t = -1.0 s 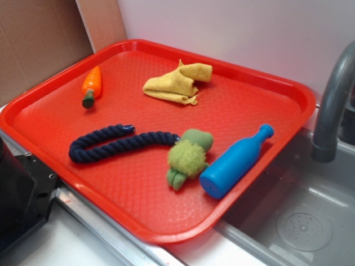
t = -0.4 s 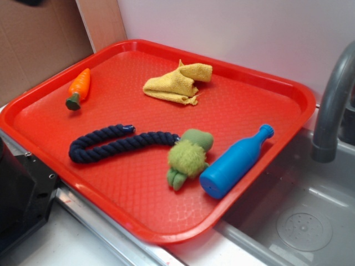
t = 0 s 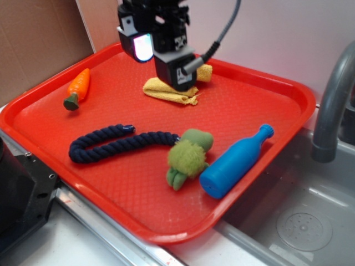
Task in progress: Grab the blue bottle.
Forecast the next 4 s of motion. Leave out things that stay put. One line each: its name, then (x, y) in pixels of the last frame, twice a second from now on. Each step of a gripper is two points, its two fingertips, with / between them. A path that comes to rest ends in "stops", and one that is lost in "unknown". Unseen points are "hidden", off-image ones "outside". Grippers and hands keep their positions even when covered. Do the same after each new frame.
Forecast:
blue bottle: (234, 164) (234, 164) (234, 164) (234, 164) (234, 164) (240, 159) (243, 146) (183, 46) (92, 4)
green plush toy: (189, 157) (189, 157) (189, 157) (187, 158) (185, 159) (183, 152) (182, 149) (171, 142) (171, 142)
navy rope: (115, 143) (115, 143) (115, 143) (115, 143) (115, 143) (114, 142) (113, 141) (104, 142) (104, 142)
robot's right gripper: (150, 60)/(182, 79) (153, 60)/(184, 78) (229, 106)/(260, 131) (231, 149)/(265, 180) (220, 155)/(253, 191) (219, 160)/(247, 191) (221, 144)/(242, 163) (177, 48)/(198, 63) (88, 22)/(116, 31)

